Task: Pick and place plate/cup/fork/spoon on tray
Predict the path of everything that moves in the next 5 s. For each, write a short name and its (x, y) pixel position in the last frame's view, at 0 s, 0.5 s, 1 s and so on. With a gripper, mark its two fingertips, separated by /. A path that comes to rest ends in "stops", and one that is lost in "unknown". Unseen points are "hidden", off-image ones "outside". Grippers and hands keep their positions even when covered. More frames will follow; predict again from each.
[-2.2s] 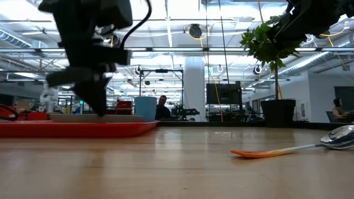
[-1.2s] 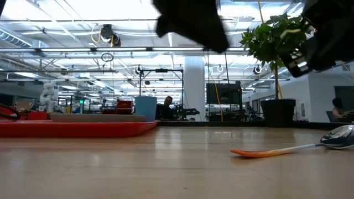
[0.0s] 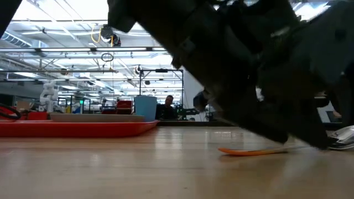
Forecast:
metal spoon with orange handle: (296, 146) (293, 146) (291, 147) (252, 125) (202, 98) (140, 84) (106, 82) (83, 81) (76, 96) (68, 110) (63, 123)
robot's left gripper: (292, 133)/(332, 137) (285, 143)/(323, 150) (309, 153)/(319, 156) (302, 142)/(303, 142) (242, 103)/(242, 103) (145, 95)/(145, 95) (117, 92)/(117, 92) (93, 91)/(93, 91) (79, 117)/(79, 117) (82, 124)/(81, 124) (77, 132)/(75, 134)
robot's right gripper: outside/(348, 139) outside/(346, 135) outside/(345, 134) outside/(341, 93) outside/(342, 90) outside/(343, 92) outside/(343, 92) outside/(343, 93) outside/(342, 89) stops

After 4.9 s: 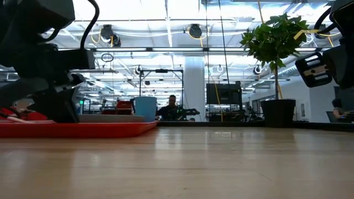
robot's left gripper: (77, 132)/(76, 133) (87, 119)/(83, 122) (139, 46)/(138, 46) (152, 48)/(153, 48) (152, 50)/(153, 51) (139, 61)/(140, 61) (119, 64)/(119, 64) (105, 66)/(104, 65) (103, 55)/(103, 55) stops
robot's right gripper: outside/(342, 90) outside/(341, 85) (342, 41)/(331, 44) (291, 42)/(291, 42) (271, 53)/(271, 53) (269, 57)/(269, 57) (271, 72)/(271, 72) (274, 77)/(274, 77) (275, 76)/(275, 76) (280, 67)/(280, 67) (285, 56)/(285, 56)

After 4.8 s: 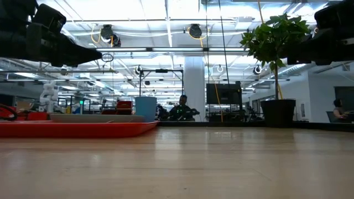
robot's left gripper: (101, 54)/(101, 54) (101, 54)/(101, 54) (101, 54)/(101, 54) (101, 56)/(100, 56) (94, 50)/(94, 50) (88, 37)/(87, 37) (83, 43)/(83, 43) (83, 44)/(83, 44) (88, 50)/(87, 50) stops
robot's right gripper: (283, 62)/(283, 62) (285, 57)/(285, 57) (285, 62)/(285, 62) (284, 60)/(284, 60) (282, 57)/(282, 57) (282, 53)/(282, 53) stops

